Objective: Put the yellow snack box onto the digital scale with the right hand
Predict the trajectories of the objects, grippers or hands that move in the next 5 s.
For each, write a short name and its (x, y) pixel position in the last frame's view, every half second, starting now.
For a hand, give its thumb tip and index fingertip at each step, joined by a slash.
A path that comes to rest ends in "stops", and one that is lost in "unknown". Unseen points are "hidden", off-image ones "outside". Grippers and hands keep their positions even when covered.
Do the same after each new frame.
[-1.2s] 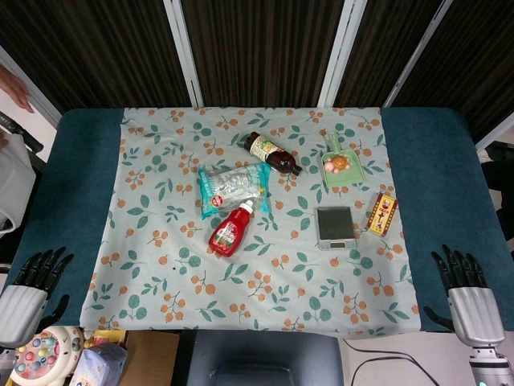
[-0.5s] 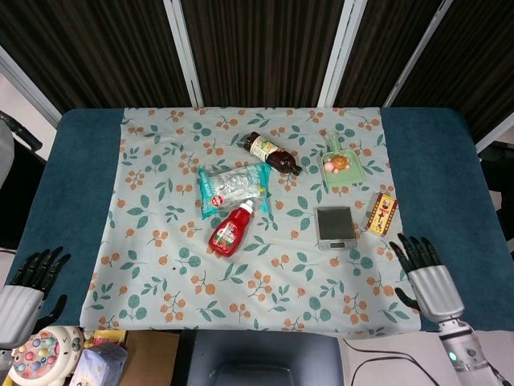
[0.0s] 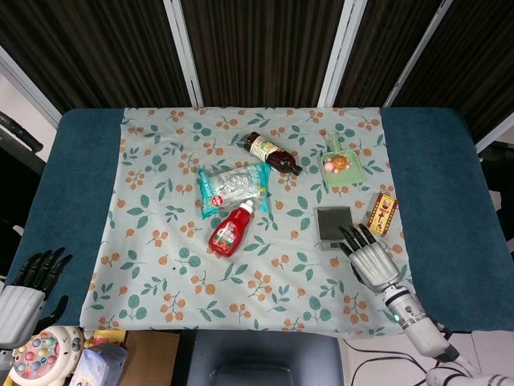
yellow snack box: (382, 214) (382, 214) (382, 214) (382, 214) (382, 214) (382, 214) (382, 214) (382, 214) (381, 213) (378, 210) (368, 210)
right robot hand: (352, 264)/(340, 244) (340, 262)/(328, 244) (337, 261)/(325, 243) (335, 261)/(324, 242) (333, 260)/(322, 242) (336, 260)/(324, 239) (383, 250)/(366, 211) (384, 231)/(372, 199) (376, 226)/(368, 201) (373, 223)/(365, 200) (363, 223)/(354, 198)

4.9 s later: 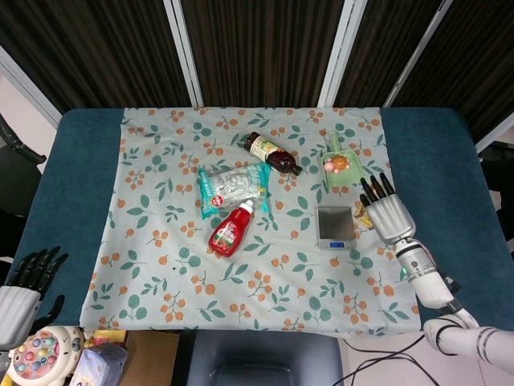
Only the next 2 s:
yellow snack box: (375, 207) (342, 221) (335, 223) stops
right robot hand: (370, 220)/(361, 195) (336, 233)/(329, 211) (335, 238)/(325, 211) (357, 249)/(348, 209) (410, 285)/(422, 230)

